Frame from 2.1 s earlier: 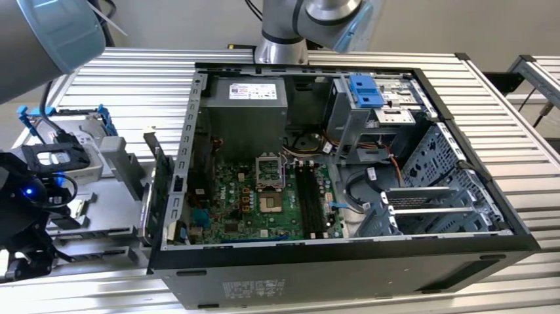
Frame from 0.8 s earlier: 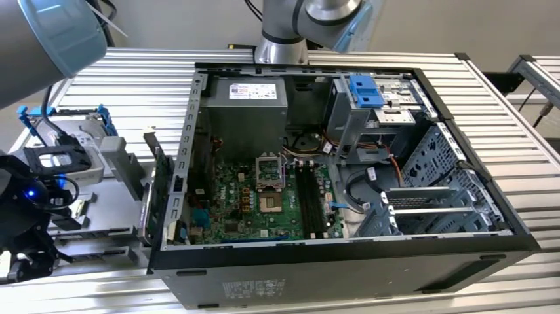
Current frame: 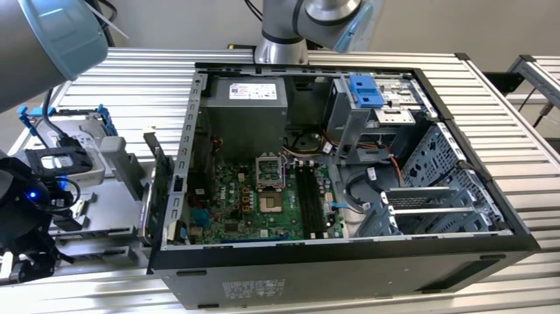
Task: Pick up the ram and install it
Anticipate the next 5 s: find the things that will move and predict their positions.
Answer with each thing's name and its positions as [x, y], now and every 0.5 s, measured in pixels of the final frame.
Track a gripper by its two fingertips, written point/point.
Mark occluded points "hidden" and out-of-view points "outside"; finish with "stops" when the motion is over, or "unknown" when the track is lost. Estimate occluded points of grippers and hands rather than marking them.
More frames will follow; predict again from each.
gripper: [74, 219]/[59, 281] [75, 219]/[60, 281] [76, 220]/[61, 282] [77, 224]/[62, 286] [77, 228]/[62, 291] [78, 230]/[63, 293] [77, 232]/[62, 294] [77, 233]/[61, 295] [76, 233]/[61, 295] [76, 233]/[61, 295] [73, 264]/[73, 264]

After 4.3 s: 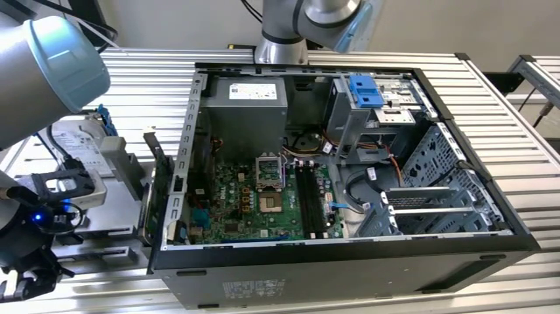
RAM stick: [76, 257] [76, 257] [76, 257] [76, 257] [76, 257] [76, 257] [75, 257] [73, 256] [70, 253] [66, 250] [64, 248]
gripper: [76, 233]/[61, 295] [73, 262]/[73, 265] [73, 264]/[73, 264] [73, 264]/[73, 264] [72, 263]/[72, 263] [71, 263]/[71, 263] [71, 263]/[71, 263] [68, 261]/[68, 261] [65, 259]/[65, 259] [62, 257]/[62, 257] [60, 255]/[60, 255]

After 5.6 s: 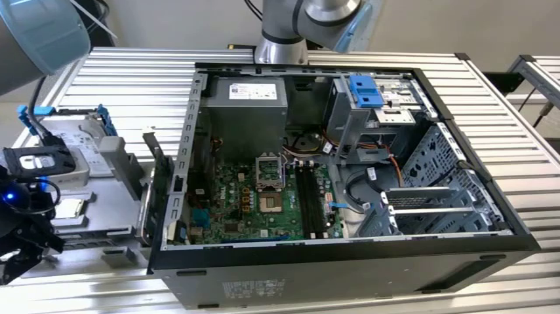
RAM stick: [60, 246] [58, 243] [55, 241] [53, 239] [51, 237] [50, 235] [48, 234] [46, 232] [44, 230] [41, 228] [38, 225]
gripper: [57, 253]/[57, 253] [54, 251]/[54, 251] [51, 250]/[51, 250] [49, 248]/[49, 248] [47, 247]/[47, 247] [45, 246]/[45, 246] [42, 244]/[42, 244] [38, 241]/[38, 241] [34, 239]/[34, 239] [30, 236]/[30, 236] [26, 233]/[26, 233]

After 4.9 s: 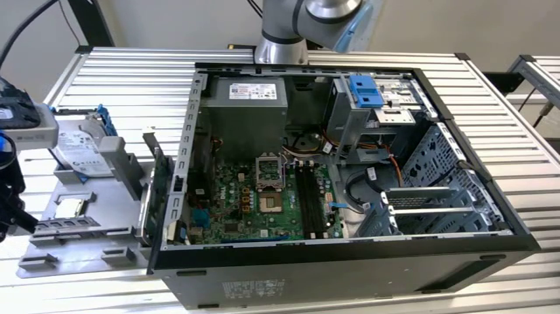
RAM stick: [39, 226] [35, 223] [31, 220] [26, 216] [22, 213] [18, 209] [13, 205] [8, 199] [4, 193] [1, 183] [0, 171]
gripper: [27, 234]/[27, 234] [23, 231]/[23, 231] [18, 228]/[18, 228] [13, 224]/[13, 224] [8, 221]/[8, 221] [4, 217]/[4, 217] outside outside outside outside outside

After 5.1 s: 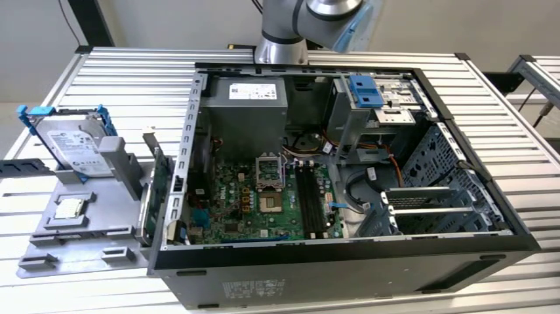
RAM stick: [0, 169] [0, 158] [0, 149] [0, 142] [0, 142] [0, 142] [4, 141] [22, 142] [41, 142] [60, 142] [82, 142]
gripper: outside outside outside outside outside outside outside outside [10, 152]/[10, 152] [41, 151]/[41, 151] [70, 150]/[70, 150]

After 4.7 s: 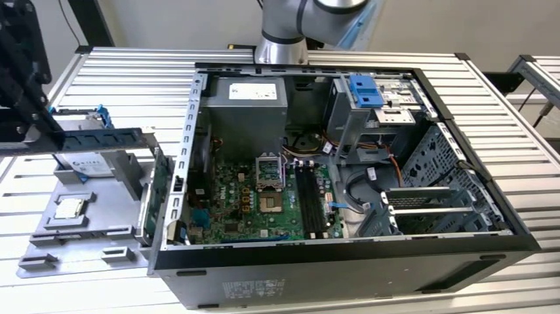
RAM stick: [67, 142] [92, 142] [117, 141] [144, 141] [166, 140] [194, 139] [219, 138] [242, 138] [269, 137] [296, 136] [322, 135]
gripper: [52, 150]/[52, 150] [81, 149]/[81, 149] [110, 148]/[110, 148] [138, 147]/[138, 147] [165, 146]/[165, 146] [192, 145]/[192, 145] [218, 144]/[218, 144] [243, 143]/[243, 143] [268, 142]/[268, 142] [292, 141]/[292, 141] [316, 140]/[316, 140]

